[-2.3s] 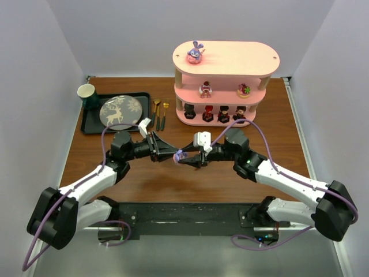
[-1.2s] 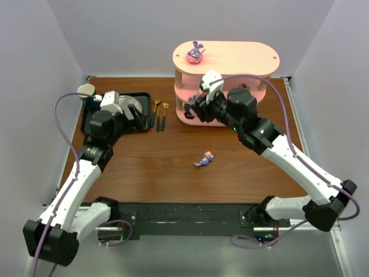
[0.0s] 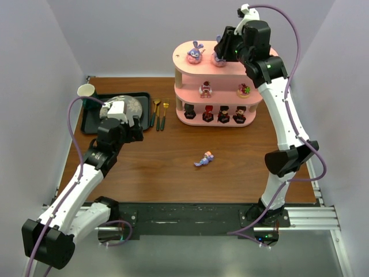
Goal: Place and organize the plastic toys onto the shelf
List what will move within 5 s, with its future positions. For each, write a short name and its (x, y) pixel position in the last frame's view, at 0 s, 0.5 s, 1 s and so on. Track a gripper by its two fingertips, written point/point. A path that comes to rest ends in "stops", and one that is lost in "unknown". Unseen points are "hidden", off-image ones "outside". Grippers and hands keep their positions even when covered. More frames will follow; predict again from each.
slim purple bunny toy with cake: (205, 159) (205, 159) (205, 159) (205, 159) (205, 159) (205, 159) (205, 159) (206, 158) (204, 156) (198, 153) (195, 155)
robot's left gripper: (121, 128)/(141, 127) (121, 128)/(142, 127) (121, 128)/(142, 128) (126, 129)/(145, 130) (155, 141)/(171, 146) (179, 168)/(192, 162) (196, 170)/(203, 163) (201, 165)/(202, 164) (199, 160)/(200, 160) (188, 155)/(189, 155) (188, 156)/(188, 156)
robot's right gripper: (217, 48)/(225, 48) (214, 47)/(224, 48) (212, 51)/(226, 53) (227, 60)/(247, 60) (227, 137)/(244, 136) (226, 155)/(242, 155) (226, 157)/(241, 157) (225, 158)/(240, 158) (220, 164)/(233, 161) (205, 170)/(217, 161) (193, 168)/(201, 154)

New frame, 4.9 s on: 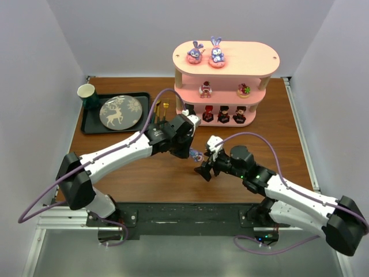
slim purple bunny toy with cake: (195, 155) (194, 154) (194, 155) hidden hidden hidden hidden (243, 48) (244, 51) (244, 54) (244, 56)
robot's left gripper: (187, 155)/(188, 155) (187, 156)/(187, 156) (187, 157)/(187, 157) (187, 157)/(187, 158) (186, 158)/(186, 158) (152, 124)/(172, 126) (121, 127)/(143, 125) (113, 124)/(136, 121) stops
robot's right gripper: (194, 169)/(204, 154) (192, 164)/(199, 152) (189, 157)/(197, 145) (187, 162)/(193, 151) (188, 159)/(192, 152) (191, 145)/(196, 138) (217, 86)/(227, 82) (233, 50)/(244, 48) (240, 43)/(250, 43) (238, 50)/(248, 50) (238, 51)/(248, 50)

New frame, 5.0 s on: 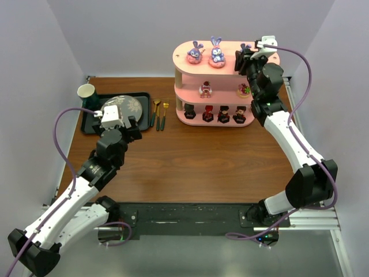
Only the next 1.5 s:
robot's left gripper: (112, 125)/(135, 121) (112, 125)/(135, 121) (107, 126)/(130, 122) (77, 137)/(101, 129)
robot's right gripper: (238, 51)/(248, 50) (232, 52)/(254, 50) (265, 68)/(294, 68) (284, 140)/(312, 143)

